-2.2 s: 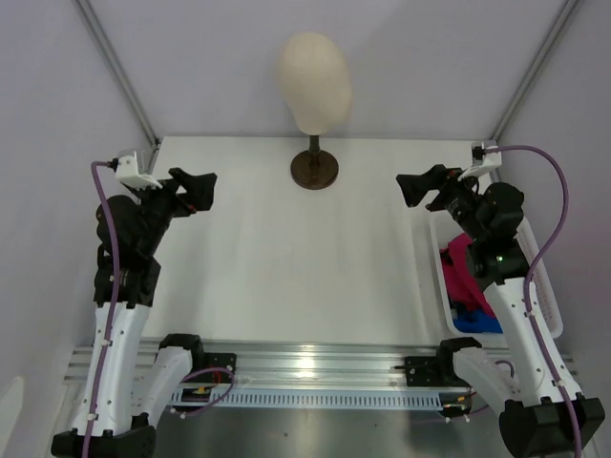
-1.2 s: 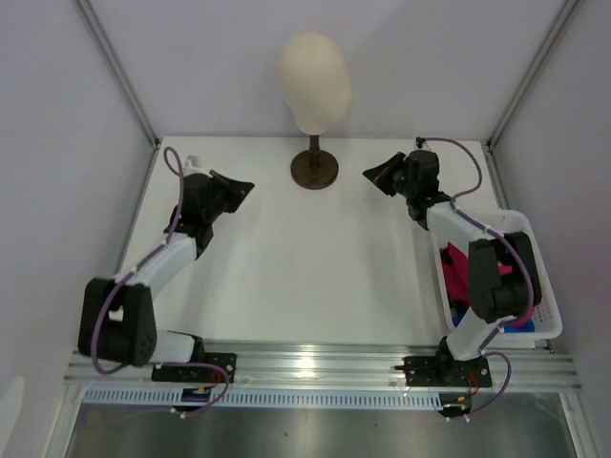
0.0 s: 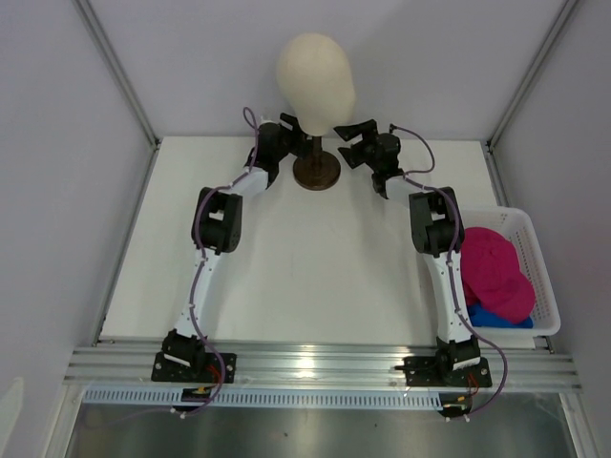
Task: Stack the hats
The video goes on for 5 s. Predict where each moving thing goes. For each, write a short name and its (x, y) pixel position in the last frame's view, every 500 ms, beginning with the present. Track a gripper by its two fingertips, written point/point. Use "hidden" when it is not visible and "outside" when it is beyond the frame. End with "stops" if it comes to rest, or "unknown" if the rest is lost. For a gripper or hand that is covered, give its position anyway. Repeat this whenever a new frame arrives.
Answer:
cream mannequin head on wooden stand: (316, 106) (322, 112) (327, 121) (328, 138) (324, 166) (323, 186) stops
robot's left gripper: (316, 141)/(320, 123) (323, 144)/(328, 128) (326, 163)/(332, 147) (321, 182)/(328, 166) (319, 214)/(326, 198) (303, 228)/(311, 212) (278, 219)/(297, 209) (257, 222)/(281, 222) (199, 208)/(233, 207) (208, 225)/(243, 227) (208, 227)/(242, 230)
robot's right gripper: (336, 129)/(341, 148) (347, 129)/(353, 149) (328, 141)/(334, 160) (323, 159)/(329, 178) (307, 185)/(315, 205) (298, 198)/(310, 216) (337, 182)/(353, 198) (360, 181)/(380, 194) (460, 147)/(496, 163) (475, 226)/(512, 249) (474, 245)/(507, 268)

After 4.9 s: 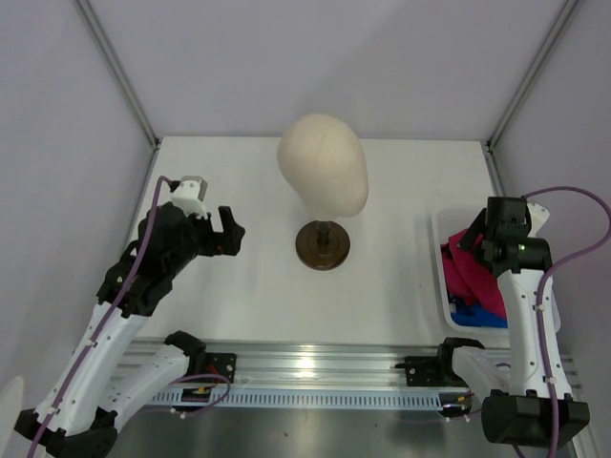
pink baseball cap: (491, 273) (491, 273) (477, 252) (460, 226) (440, 184) (442, 184) (437, 184) (434, 184) (411, 181) (363, 167) (333, 156)
robot's left gripper: (207, 226)/(242, 229) (209, 228)/(244, 231) (215, 228)/(248, 233) (241, 205)/(264, 214) (316, 148)/(346, 155) (351, 155)/(387, 167) (358, 161)/(395, 172) (377, 160)/(404, 164) (384, 136)/(384, 136) (326, 116)/(326, 116) (278, 122)/(278, 122)
robot's right gripper: (472, 249)/(506, 271) (476, 243)/(503, 260) (488, 242)/(488, 242) (480, 196)/(480, 196) (472, 166)/(472, 166) (475, 153)/(475, 153) (467, 150)/(467, 150) (465, 154)/(465, 154) (455, 147)/(455, 147) (391, 134)/(391, 134) (345, 119)/(345, 119)

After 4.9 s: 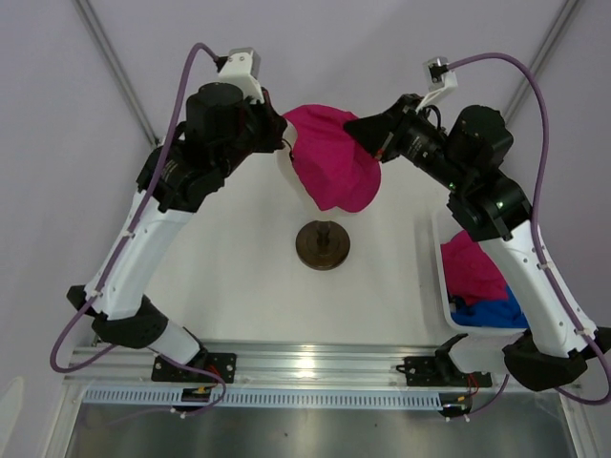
robot's left gripper: (284, 121)/(284, 121) (268, 137)/(268, 137) (266, 156)/(266, 156) (274, 154)/(274, 154) (275, 149)/(276, 149) (279, 149)/(279, 149) (280, 147)/(280, 147) (280, 146)/(281, 146) (277, 143)/(278, 143) (274, 136)/(276, 136) (282, 124)/(284, 124)
robot's right gripper: (347, 122)/(347, 122) (325, 112)/(326, 112) (323, 120)/(355, 116) (403, 133)/(429, 138) (389, 133)/(406, 139) (390, 143)/(403, 152) (393, 153)/(402, 162) (390, 160)/(394, 164) (390, 159)/(390, 159) (380, 163)/(380, 163) (379, 166)/(379, 166)

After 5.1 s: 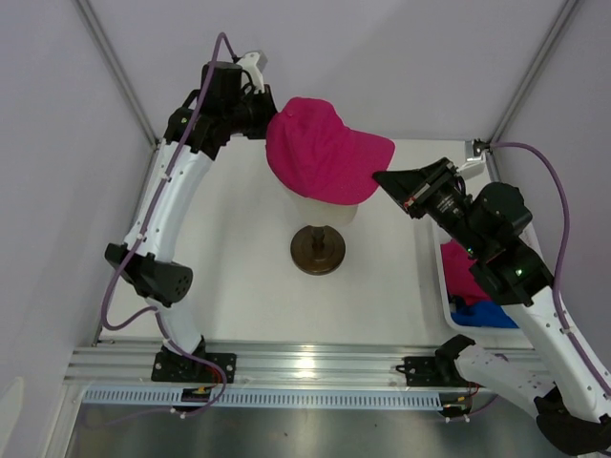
pink baseball cap: (326, 153) (329, 161) (332, 167) (335, 171) (337, 172) (338, 172) (336, 176) stops
robot's left gripper: (283, 127)/(285, 127) (287, 131)/(289, 131) (291, 137)/(293, 137) (292, 150)/(294, 150) (290, 171)/(297, 171) (276, 172)/(298, 173) (261, 151)/(289, 151) (252, 147)/(278, 140) (244, 147)/(270, 139) (262, 162)/(287, 158) (265, 174)/(290, 170)
robot's right gripper: (375, 173)/(375, 173) (382, 188)/(382, 188) (382, 197)/(382, 197) (384, 200)/(384, 200) (384, 201)/(384, 201) (378, 207)/(391, 221) (381, 203)/(398, 214) (376, 200)/(395, 212) (380, 198)/(400, 211) (386, 199)/(402, 210) (382, 201)/(396, 213)

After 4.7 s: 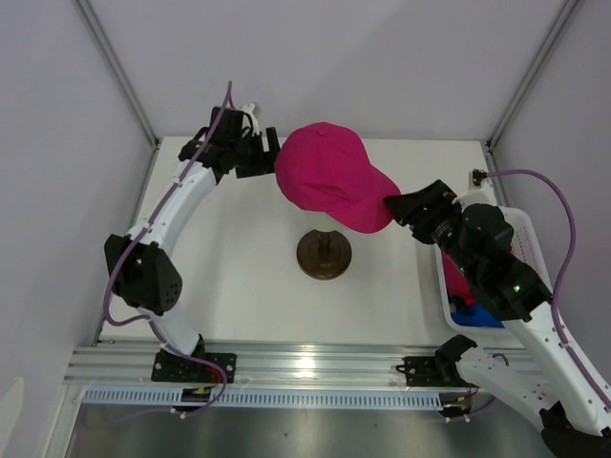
robot's left gripper: (264, 173)/(288, 169) (265, 174)/(290, 170) (263, 177)/(288, 173) (245, 170)/(268, 163) (264, 152)/(281, 147) (264, 156)/(281, 152) (261, 159)/(279, 155) (261, 161)/(278, 158) (276, 171)/(294, 170) (278, 176)/(297, 175) (265, 159)/(285, 154)
robot's right gripper: (387, 198)/(403, 210) (382, 208)/(388, 215) (398, 199)/(398, 199) (401, 184)/(401, 184) (401, 185)/(401, 185) (403, 187)/(404, 191) (414, 190)/(426, 212) (432, 190)/(453, 213) (426, 193)/(447, 215) (420, 194)/(442, 216) (414, 195)/(437, 216)

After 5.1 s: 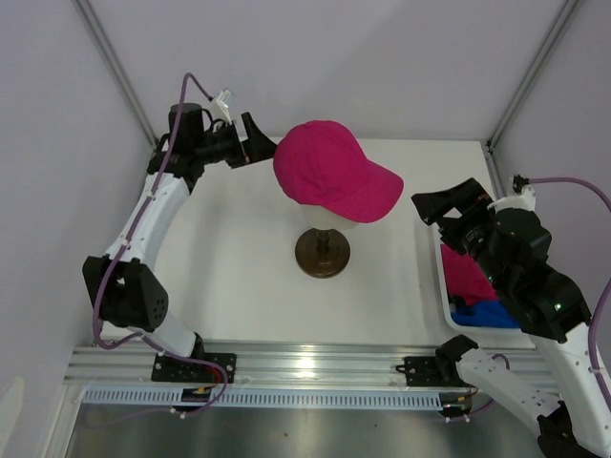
pink baseball cap: (477, 266) (477, 266) (477, 266) (477, 266) (476, 265) (485, 217) (471, 159) (456, 113) (452, 103) (458, 107) (459, 109)
robot's left gripper: (264, 157)/(283, 151) (198, 169)/(222, 156) (188, 192)/(216, 183) (180, 207)/(211, 200) (175, 204)/(208, 197) (187, 187)/(218, 187) (232, 122)/(260, 127) (314, 80)/(344, 78) (367, 101)/(398, 100) (387, 116)/(416, 112) (408, 127)/(414, 126)
robot's right gripper: (415, 195)/(438, 216) (453, 191)/(479, 220) (466, 233)/(490, 262) (464, 257)/(488, 279) (476, 265)/(476, 265) (505, 194)/(505, 194) (502, 122)/(502, 122) (485, 79)/(485, 79) (489, 63)/(489, 63) (494, 71)/(494, 71) (495, 70)/(495, 70)

